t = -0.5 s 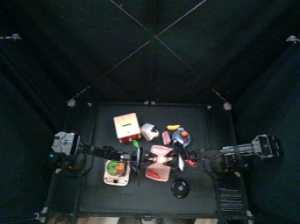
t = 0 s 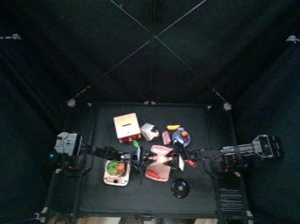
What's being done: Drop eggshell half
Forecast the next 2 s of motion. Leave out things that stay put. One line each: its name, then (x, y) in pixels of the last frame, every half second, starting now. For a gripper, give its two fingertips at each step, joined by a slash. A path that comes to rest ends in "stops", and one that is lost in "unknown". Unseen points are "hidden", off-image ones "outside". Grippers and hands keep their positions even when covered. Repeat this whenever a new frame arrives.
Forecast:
cream eggshell half: (155, 159) (148, 158) (145, 157) stops
left gripper: (157, 156)/(156, 161) (150, 155)/(149, 161) (147, 155)/(146, 162) (145, 154)/(144, 163) (143, 154)/(142, 164)

